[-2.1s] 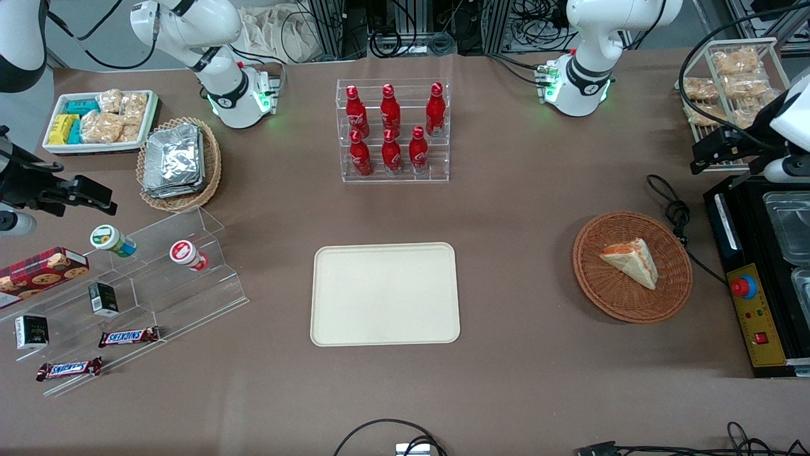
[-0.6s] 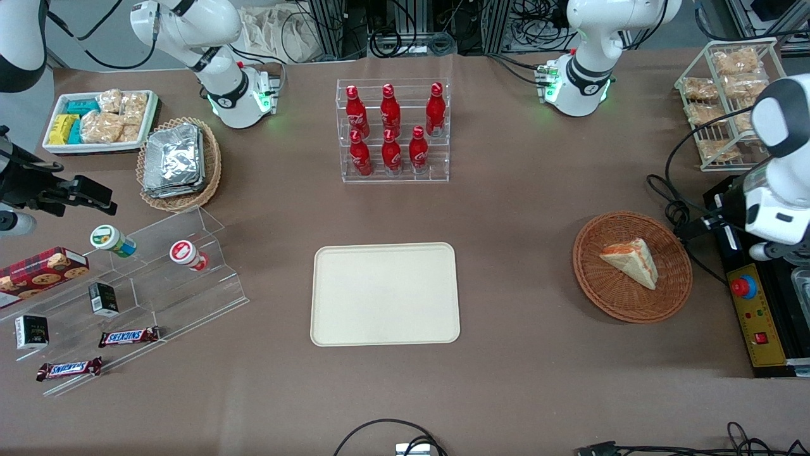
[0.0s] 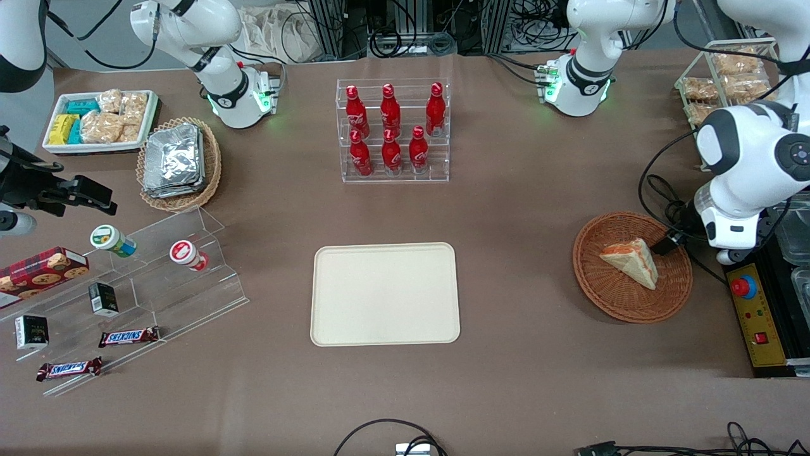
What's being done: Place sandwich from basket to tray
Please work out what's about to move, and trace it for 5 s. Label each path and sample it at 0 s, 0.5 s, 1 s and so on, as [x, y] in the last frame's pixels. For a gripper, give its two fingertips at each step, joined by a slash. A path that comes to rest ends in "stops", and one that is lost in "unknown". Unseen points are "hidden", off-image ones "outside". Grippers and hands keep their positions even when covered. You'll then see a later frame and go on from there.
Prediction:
wrapped triangular sandwich: [633, 262] [633, 262] [633, 262] [633, 262] [633, 265] [637, 261] [639, 260] [611, 267] [575, 273] [516, 279] [482, 283]
gripper: [655, 249]/[679, 226] [627, 264]/[648, 239] [621, 267]/[641, 243] [618, 270]/[637, 247] [618, 267]/[632, 252] [628, 254]/[639, 247] [635, 247]/[645, 244] [606, 251]/[614, 251] [574, 254]/[582, 254] [507, 258]/[515, 259] [478, 258]/[486, 259]

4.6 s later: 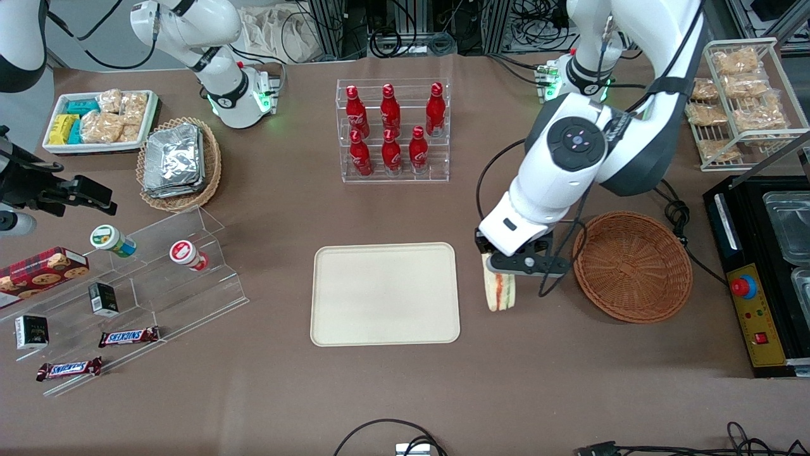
wrapped triangular sandwich: [499, 281] [475, 284] [452, 287] [429, 290] stops
gripper: [495, 258]/[502, 258] [467, 258]/[474, 259] [437, 265]/[443, 266] [427, 273]/[433, 274] [419, 277]/[425, 277] [419, 277]/[426, 278] [412, 275]/[432, 277] [404, 277]/[438, 279] [423, 292]/[462, 289] [489, 301]/[532, 287] [578, 297]/[627, 281]

